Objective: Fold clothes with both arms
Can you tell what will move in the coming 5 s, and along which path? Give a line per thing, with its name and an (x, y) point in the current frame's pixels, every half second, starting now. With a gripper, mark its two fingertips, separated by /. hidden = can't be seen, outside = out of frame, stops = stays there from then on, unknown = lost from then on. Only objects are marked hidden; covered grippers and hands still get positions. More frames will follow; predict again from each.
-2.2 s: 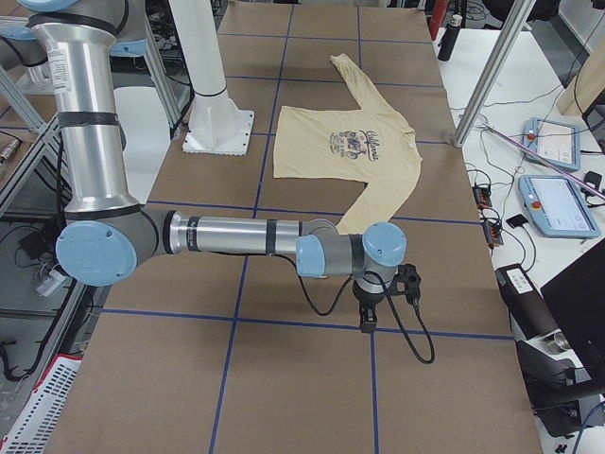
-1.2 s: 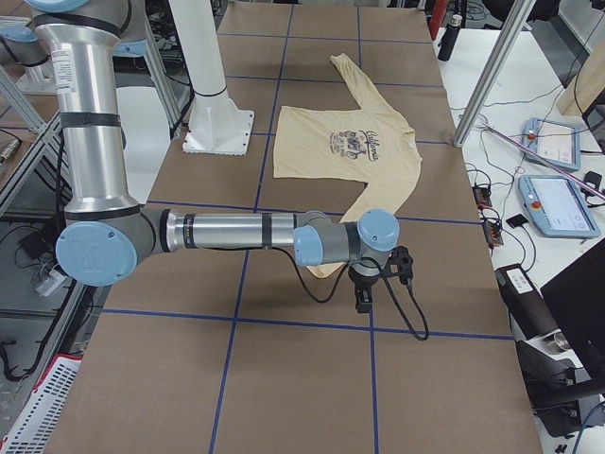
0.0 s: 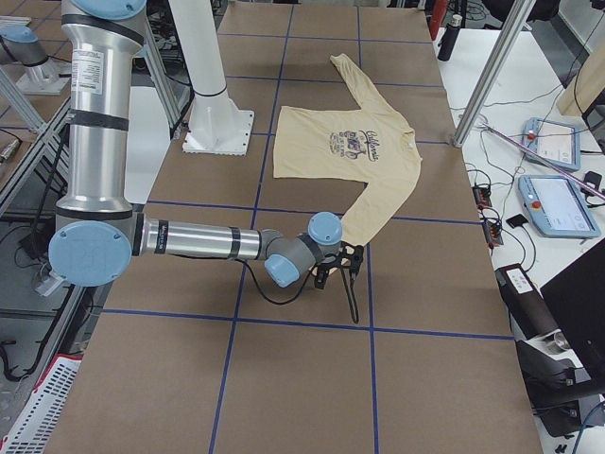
yellow long-sleeved shirt: (355, 154) (355, 154) (355, 154) (355, 153) (355, 149) (355, 144) (353, 142) stops
robot's left gripper: outside outside outside outside outside outside outside outside (344, 1)/(338, 7) (341, 32)/(338, 38) (343, 51)/(340, 55)
robot's right gripper: (329, 259)/(322, 282) (327, 262)/(321, 284) (327, 265)/(321, 283) (328, 255)/(328, 255) (369, 182)/(368, 182) (390, 122)/(390, 122) (382, 86)/(382, 86) (377, 84)/(375, 88) (381, 75)/(375, 91) (381, 101)/(372, 120) (385, 137)/(374, 157)

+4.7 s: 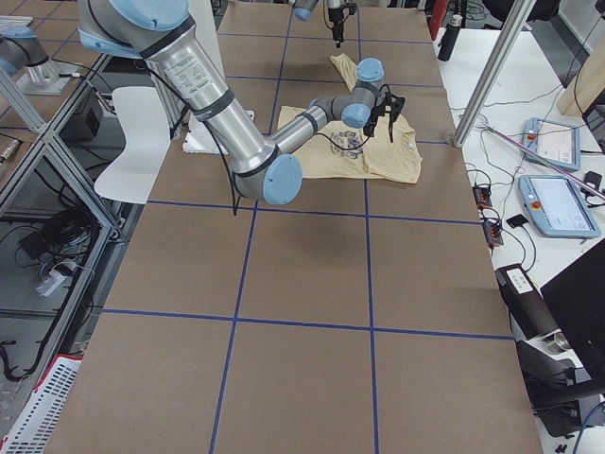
robot's left gripper: (342, 43)/(339, 48) (343, 52)/(341, 55) stops
robot's right gripper: (382, 117)/(372, 136) (385, 147)/(374, 167) (378, 161)/(367, 182) (377, 165)/(366, 187) (378, 172)/(367, 193) (377, 176)/(365, 197) (377, 179)/(365, 201) (377, 184)/(365, 206) stops

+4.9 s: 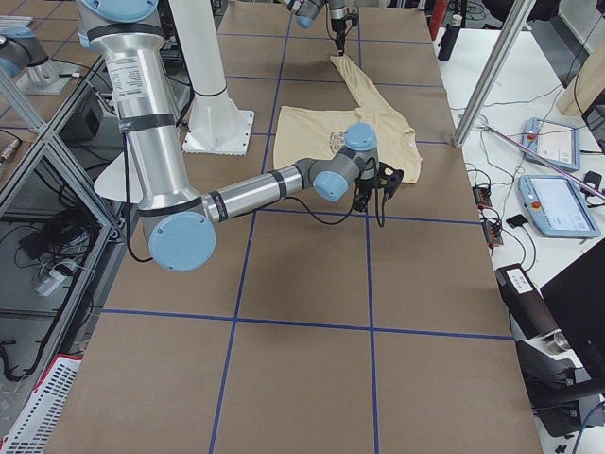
robot's left gripper: (343, 54)/(342, 57) (344, 55)/(342, 58) (344, 57)/(344, 57) (351, 55)/(351, 56) (357, 81)/(357, 81) (368, 111)/(368, 111) (376, 125)/(376, 125) (377, 139)/(377, 139) (375, 139)/(380, 141) (358, 118)/(363, 118) (353, 92)/(355, 93)
robot's right gripper: (377, 189)/(365, 210) (377, 190)/(365, 211) (378, 189)/(365, 211) (375, 195)/(362, 217) (365, 220)/(358, 243) (362, 231)/(356, 255) (361, 232)/(355, 256) (360, 230)/(354, 255) (359, 226)/(353, 251) (335, 194)/(325, 215) (295, 170)/(281, 187)

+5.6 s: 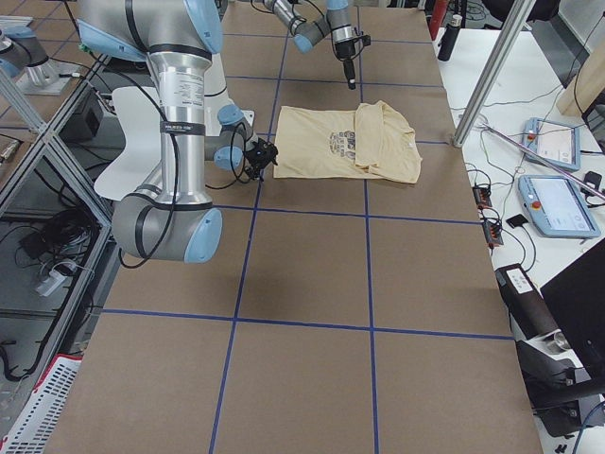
robot's left gripper: (352, 89)/(354, 90) (352, 89)/(354, 90) (352, 89)/(354, 90) (352, 89)/(354, 91) (352, 90)/(354, 91) (351, 90)/(353, 92) (351, 90)/(353, 92) (351, 90)/(353, 92) (345, 92)/(348, 94) (309, 101)/(313, 106) (294, 103)/(297, 109)
robot's right gripper: (276, 166)/(263, 180) (278, 165)/(265, 179) (280, 168)/(267, 182) (280, 167)/(268, 181) (281, 167)/(269, 180) (283, 168)/(271, 181) (280, 172)/(273, 179) (277, 174)/(277, 174) stops

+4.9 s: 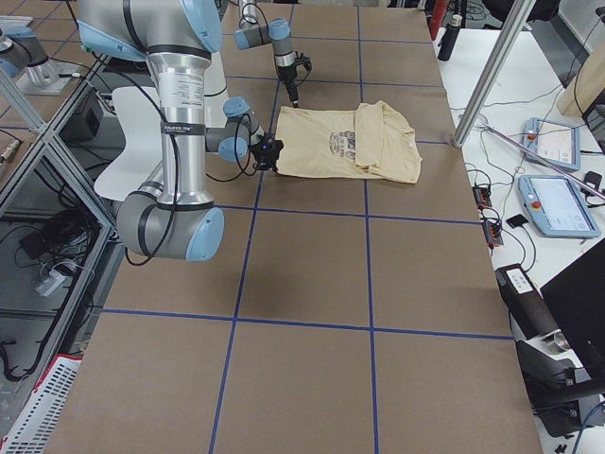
yellow long-sleeved shirt: (349, 144) (349, 144) (349, 144) (349, 144) (349, 143) (343, 141) (330, 139) (337, 141) (343, 142) (350, 143) (357, 144)
robot's left gripper: (294, 103)/(297, 109) (290, 104)/(293, 111) (285, 106)/(288, 112) (281, 108)/(283, 113) (282, 110)/(282, 110) (278, 101)/(278, 101) (265, 95)/(265, 95) (286, 85)/(286, 85) (332, 86)/(332, 86) (357, 87)/(357, 87) (371, 98)/(371, 98)
robot's right gripper: (276, 171)/(276, 171) (276, 171)/(276, 171) (276, 171)/(276, 171) (276, 170)/(276, 170) (277, 170)/(276, 171) (271, 164)/(270, 164) (250, 149)/(250, 149) (274, 150)/(273, 150) (332, 157)/(332, 158) (364, 161)/(364, 162) (376, 170)/(376, 170)

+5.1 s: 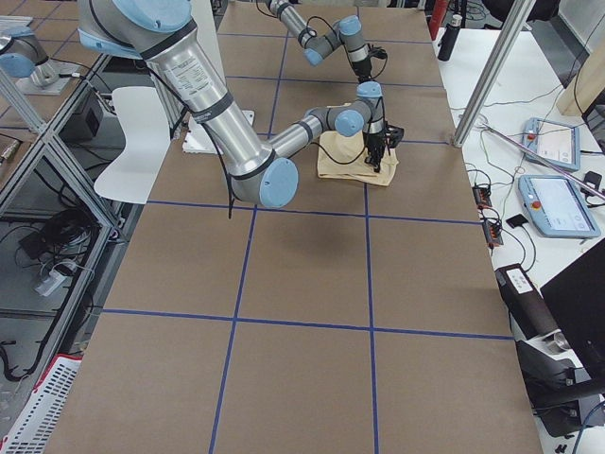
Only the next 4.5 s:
robot's left gripper: (373, 99)/(373, 99) (377, 102)/(377, 102) (378, 103)/(378, 103) (378, 102)/(380, 103) (381, 91)/(383, 92) (378, 83)/(380, 83) stops
robot's right gripper: (377, 172)/(377, 172) (380, 175)/(380, 175) (383, 176)/(383, 176) (391, 167)/(385, 177) (394, 170)/(385, 182) (356, 159)/(344, 172) (339, 159)/(328, 171) (332, 166)/(322, 177) (330, 168)/(321, 177) (324, 171)/(324, 171)

